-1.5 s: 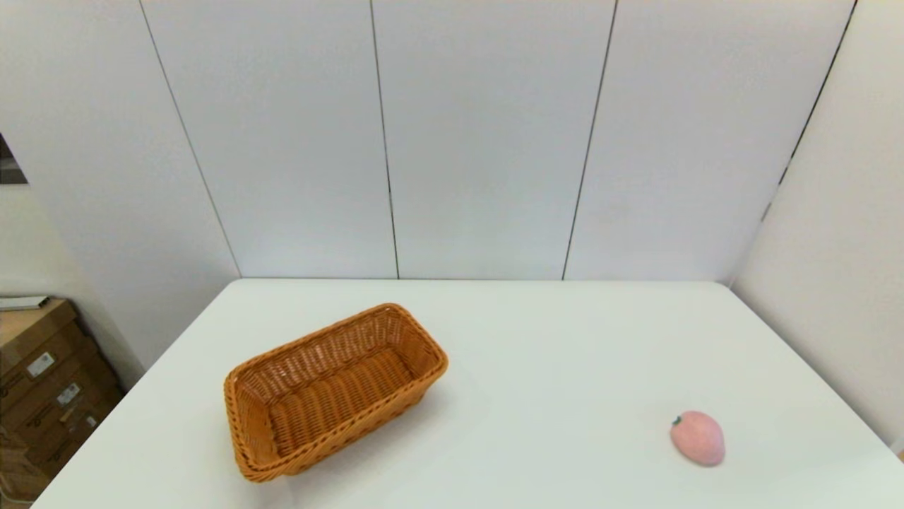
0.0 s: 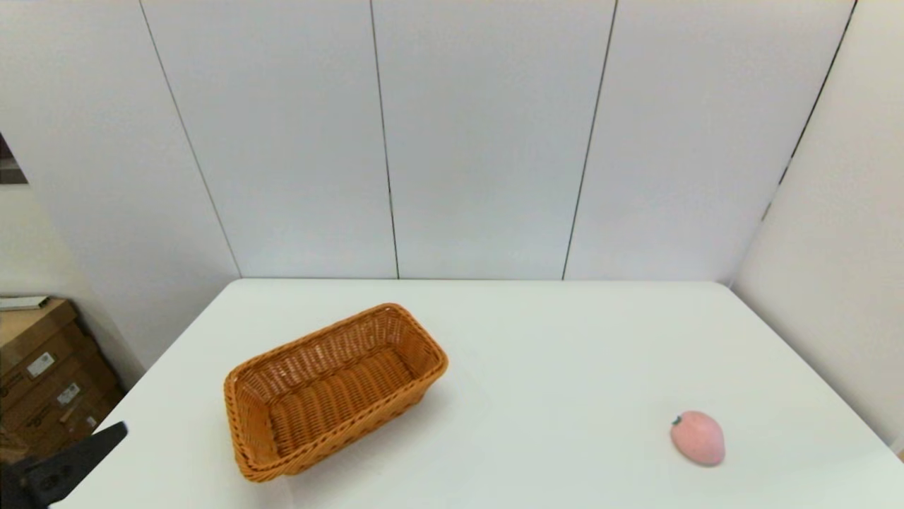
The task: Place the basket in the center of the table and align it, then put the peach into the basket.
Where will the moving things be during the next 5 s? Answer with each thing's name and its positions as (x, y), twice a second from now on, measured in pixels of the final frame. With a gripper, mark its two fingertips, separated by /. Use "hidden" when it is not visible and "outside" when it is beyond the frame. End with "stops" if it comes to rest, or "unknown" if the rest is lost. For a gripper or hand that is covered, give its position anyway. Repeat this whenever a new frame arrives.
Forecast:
brown wicker basket: (336, 392) (336, 392) (336, 392) (336, 392) (336, 392) (340, 389) (352, 385) (402, 384) (477, 385) (505, 406) (504, 418)
left gripper: (126, 427)/(121, 424) (186, 415)/(166, 429) (246, 404)/(210, 433) (296, 396)/(248, 438) (308, 402)/(258, 445) (293, 412)/(275, 428) (287, 408)/(277, 416) (324, 399)/(315, 406) (388, 391)/(380, 398) (412, 403)/(404, 409) (412, 412)/(403, 418)

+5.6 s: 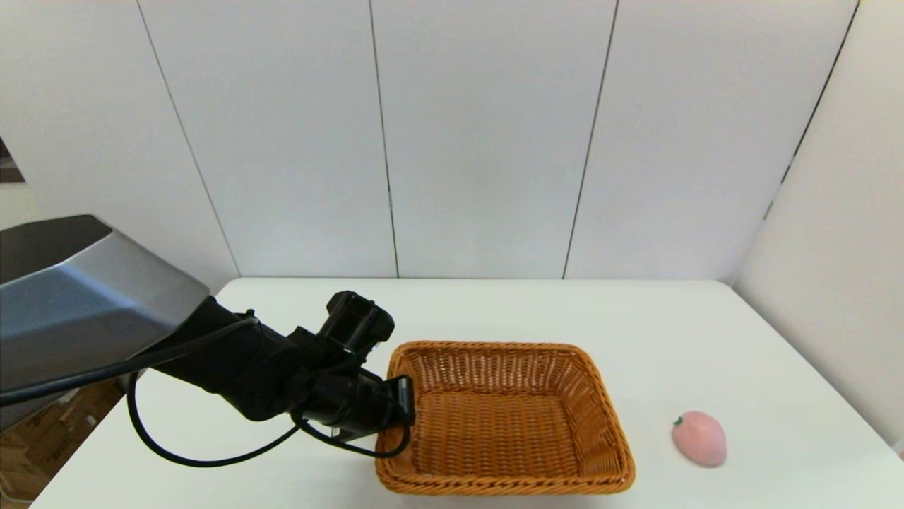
left gripper: (412, 413)/(404, 418) (427, 410)/(386, 415) (405, 327)/(395, 328) outside outside outside outside outside outside outside outside

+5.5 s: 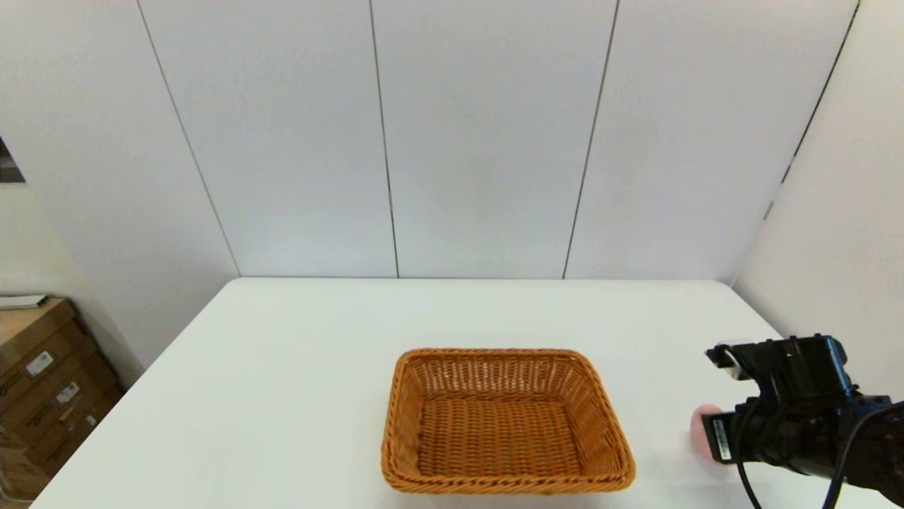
pink peach: (713, 433) (632, 363) (572, 380) (541, 397) (531, 406) (526, 413) stops
right gripper: (705, 433)/(734, 416) (619, 353)/(652, 346) (558, 366)/(590, 362) (530, 390)/(563, 381) (525, 370)/(568, 355) (527, 338)/(581, 318) outside outside outside outside outside

